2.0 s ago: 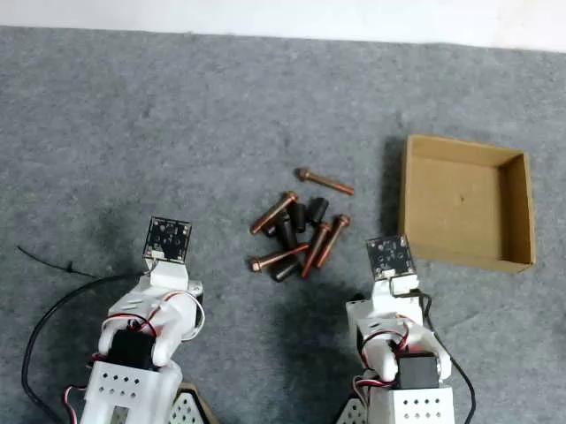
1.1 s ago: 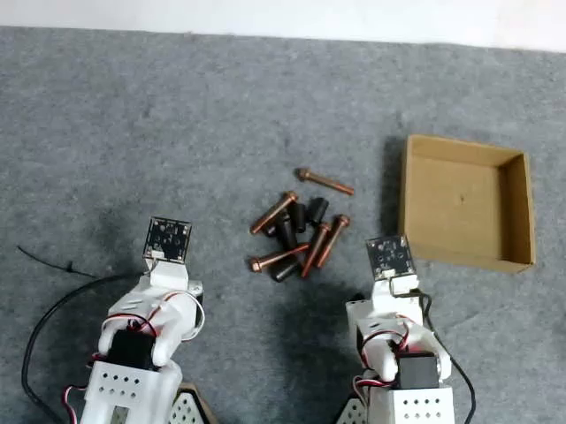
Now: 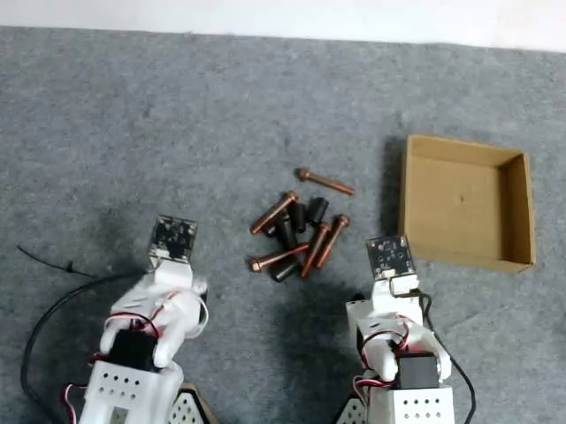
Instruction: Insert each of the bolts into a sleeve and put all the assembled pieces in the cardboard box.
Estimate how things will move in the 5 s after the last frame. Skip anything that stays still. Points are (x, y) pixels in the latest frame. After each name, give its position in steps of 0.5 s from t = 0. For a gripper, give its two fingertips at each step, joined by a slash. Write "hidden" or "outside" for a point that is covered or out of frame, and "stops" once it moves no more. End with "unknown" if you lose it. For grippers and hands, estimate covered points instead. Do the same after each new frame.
left gripper: (178, 284)/(185, 286) (190, 258)/(198, 260) (203, 231)/(211, 233) (213, 210)/(222, 212) stops
right gripper: (356, 296)/(363, 295) (360, 282)/(366, 281) (364, 268)/(370, 266) (359, 249)/(368, 248) (318, 211)/(340, 215) (306, 203)/(334, 210) (303, 199)/(334, 207) (301, 201)/(331, 208) (304, 202)/(332, 210) (307, 204)/(332, 212) (307, 206)/(327, 212)

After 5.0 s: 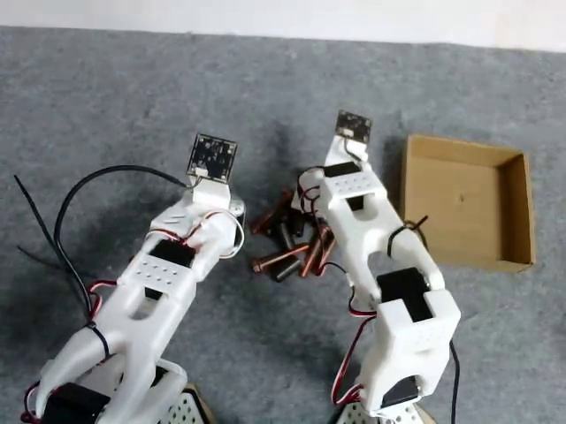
black sleeve: hidden hidden hidden (332, 200) (336, 195) (338, 198) (382, 196) stops
left gripper: (213, 210)/(222, 212) (213, 210)/(222, 212) (213, 210)/(222, 212) (213, 210)/(222, 212) (218, 207)/(226, 208) (256, 201)/(267, 201) (291, 192)/(310, 193) (302, 184)/(328, 187) (302, 184)/(329, 185) (303, 189)/(333, 188) (303, 189)/(333, 188)
right gripper: (307, 206)/(327, 212) (309, 206)/(326, 212) (321, 206)/(340, 210) (322, 198)/(341, 201) (326, 193)/(346, 195) (328, 196)/(348, 197) (373, 193)/(393, 194) stops

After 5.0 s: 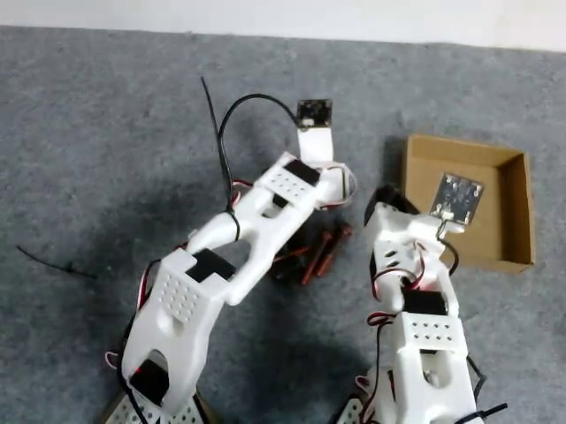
copper bolt: (324, 181) (324, 181) (323, 181) (320, 178) (319, 179) (312, 181) (301, 177) (287, 163) (278, 166) (269, 170) (260, 174)
black sleeve: (385, 195) (385, 195) (384, 195) (384, 195) (384, 195) (384, 195) (363, 190) (356, 198) (337, 196) (318, 194) (300, 192)
left gripper: (303, 189)/(333, 188) (303, 189)/(333, 182) (293, 183)/(321, 169) (295, 184)/(321, 168) (299, 184)/(322, 171) (306, 179)/(317, 175) (294, 173)/(306, 170) (278, 160)/(294, 156) (269, 164)/(289, 161) (261, 169)/(283, 166) (252, 173)/(277, 170)
right gripper: (376, 192)/(395, 193) (376, 192)/(395, 193) (375, 192)/(394, 193) (375, 192)/(394, 193) (375, 192)/(394, 193) (375, 192)/(394, 193) (352, 189)/(372, 187) (345, 198)/(365, 194) (326, 197)/(346, 190) (307, 196)/(328, 185) (288, 195)/(309, 181)

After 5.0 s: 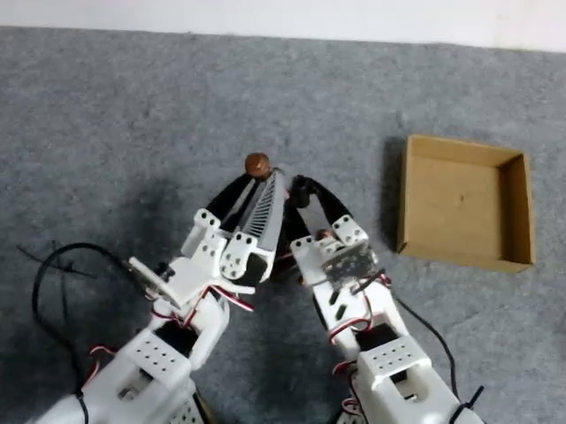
copper bolt: (260, 174) (258, 172) (253, 170) (250, 169) (252, 170) (258, 174) (273, 196) (299, 194) (341, 191) (385, 190) (430, 188)
black sleeve: (300, 192) (290, 196) (285, 199) (280, 202) (279, 205) (279, 205) (278, 204) (300, 196) hidden hidden hidden
left gripper: (252, 173)/(277, 170) (250, 172)/(274, 169) (246, 170)/(269, 167) (242, 169)/(265, 165) (244, 170)/(266, 167) (249, 174)/(270, 172) (257, 179)/(296, 189) (234, 167)/(276, 171) (212, 170)/(244, 172) (193, 178)/(213, 179) (173, 185)/(181, 187)
right gripper: (288, 195)/(309, 181) (280, 199)/(298, 185) (275, 202)/(292, 187) (270, 205)/(287, 190) (268, 208)/(284, 192) (268, 208)/(285, 192) (269, 205)/(288, 190) (288, 198)/(308, 182) (328, 194)/(349, 185) (373, 191)/(395, 191) (417, 189)/(440, 198)

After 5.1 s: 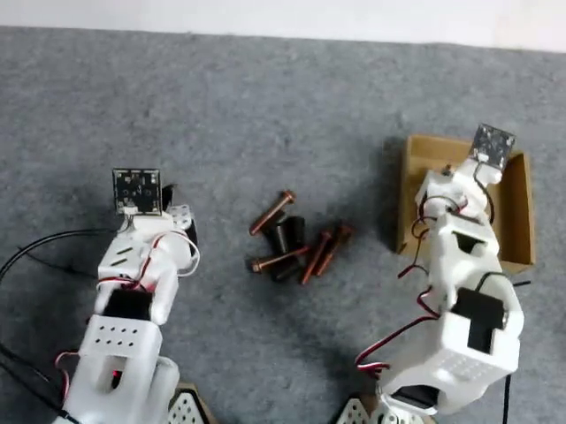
copper bolt: (439, 188) (445, 198) (449, 207) stops
copper bolt: (279, 258) (279, 258) (279, 258) (279, 258) (279, 258) (279, 258) (279, 258) (279, 260) hidden (269, 290) (268, 293)
left gripper: (169, 186)/(175, 188) (165, 186)/(172, 188) (161, 185)/(167, 187) (154, 185)/(160, 187) (154, 185)/(160, 187) (154, 185)/(160, 187) (154, 185)/(160, 187) (153, 183)/(159, 185) (150, 176)/(157, 177) stops
right gripper: (426, 188)/(449, 199) (345, 209)/(368, 210) (279, 225)/(302, 219) (276, 229)/(298, 223) (272, 241)/(295, 233) (272, 242)/(294, 233) (272, 244)/(294, 234) (272, 238)/(294, 228) (264, 252)/(284, 236) (265, 249)/(285, 233) (272, 242)/(288, 230)

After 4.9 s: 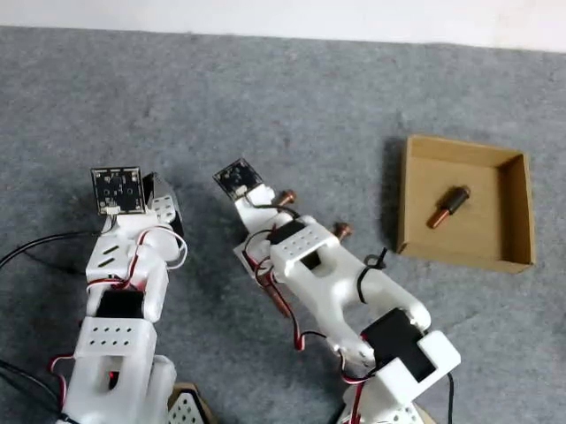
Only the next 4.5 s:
black sleeve: hidden hidden (323, 203) (330, 203) hidden hidden hidden (338, 209) stops
left gripper: (149, 175)/(157, 175) (149, 175)/(157, 175) (149, 175)/(157, 175) (149, 175)/(157, 175) (149, 176)/(157, 176) (149, 176)/(157, 176) (152, 177)/(160, 177) (170, 188)/(179, 190) (205, 201)/(217, 206) (239, 197)/(257, 209)
right gripper: (272, 242)/(288, 231) (272, 240)/(287, 229) (314, 208)/(333, 203) (321, 208)/(341, 205) (321, 207)/(341, 203) (325, 203)/(343, 201) (325, 206)/(345, 203) (327, 210)/(348, 205) stops

